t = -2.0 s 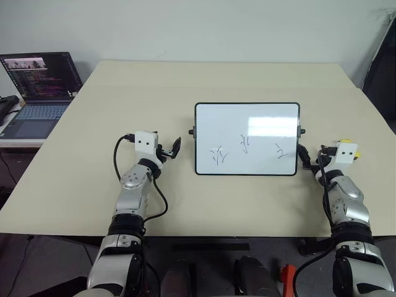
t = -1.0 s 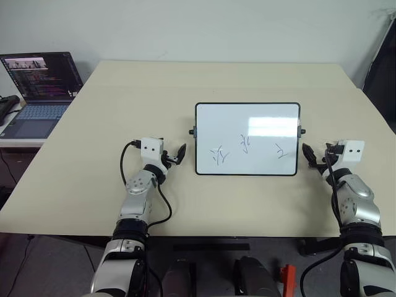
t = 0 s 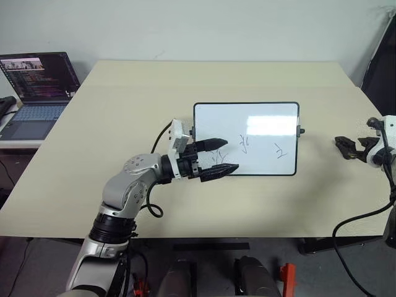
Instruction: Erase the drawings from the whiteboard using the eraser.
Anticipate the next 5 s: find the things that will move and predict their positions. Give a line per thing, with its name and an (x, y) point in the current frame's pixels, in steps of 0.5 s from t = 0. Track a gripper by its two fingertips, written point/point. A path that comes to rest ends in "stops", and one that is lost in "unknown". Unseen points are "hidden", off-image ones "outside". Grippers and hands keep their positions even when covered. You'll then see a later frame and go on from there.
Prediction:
yellow and black eraser: (348, 148) (348, 148) (348, 148) (347, 133) (346, 114) (296, 110) (228, 132) (223, 161) (218, 162) (212, 165) (216, 155)
left robot gripper: (239, 166)/(228, 142) (237, 169)/(225, 145) (234, 171)/(222, 147) (228, 171)/(216, 147) (220, 170)/(208, 147) (200, 170)/(188, 149) (183, 179)/(170, 158) (185, 175)/(172, 154) (186, 172)/(173, 150) stops
right robot gripper: (335, 138)/(358, 139) (337, 144)/(356, 148) (334, 153)/(353, 148) (337, 141)/(353, 135) (342, 125)/(354, 118) (297, 122)/(307, 114) (233, 140)/(241, 133) (229, 168)/(236, 160) (224, 169)/(231, 161) (218, 171)/(225, 163) (222, 163)/(229, 154)

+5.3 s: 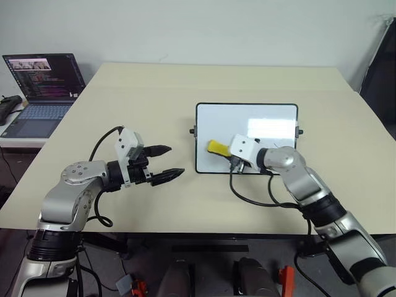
yellow and black eraser: (219, 149) (284, 143) (314, 136) (316, 132) (310, 124) (287, 122) (262, 125) (249, 129) (238, 160) (248, 144) (258, 128)
left robot gripper: (184, 170)/(171, 148) (185, 161)/(172, 138) (184, 158)/(172, 135) (184, 158)/(173, 134) (185, 156)/(173, 132) (188, 158)/(176, 133) (192, 160)/(181, 135) (195, 161)/(184, 136) stops
right robot gripper: (224, 157)/(231, 149) (287, 154)/(296, 144) (316, 149)/(326, 139) (317, 145)/(328, 135) (311, 137)/(322, 127) (289, 136)/(299, 126) (265, 138)/(273, 128) (252, 140)/(260, 132) (243, 168)/(251, 160) (253, 155)/(261, 146) (262, 141)/(271, 132)

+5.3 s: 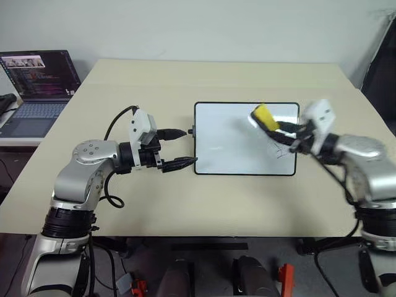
yellow and black eraser: (264, 118) (327, 120) (334, 123) (332, 123) (319, 131) (298, 145) (278, 159) (279, 158) (287, 148) (292, 153) (336, 139)
right robot gripper: (268, 133)/(277, 123) (327, 134)/(339, 125) (332, 137)/(345, 128) (330, 137)/(343, 128) (318, 144)/(330, 135) (300, 156)/(310, 147) (282, 168)/(290, 159) (284, 167)/(292, 158) (292, 158)/(300, 149) (295, 164)/(304, 155) (335, 154)/(347, 144)

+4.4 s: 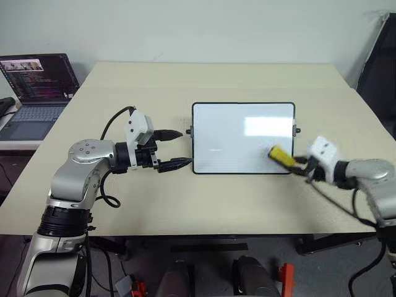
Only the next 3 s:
yellow and black eraser: (282, 157) (333, 135) (348, 157) (350, 158) stops
left robot gripper: (193, 160)/(183, 134) (194, 157)/(184, 132) (204, 165)/(194, 139) (204, 167)/(194, 142) (203, 167)/(194, 142) (186, 142)/(171, 119) (170, 124)/(145, 119)
right robot gripper: (286, 168)/(293, 158) (332, 150)/(345, 140) (346, 170)/(359, 161) (347, 170)/(359, 156) (345, 171)/(362, 156) (344, 128)/(373, 121) (324, 140)/(349, 142)

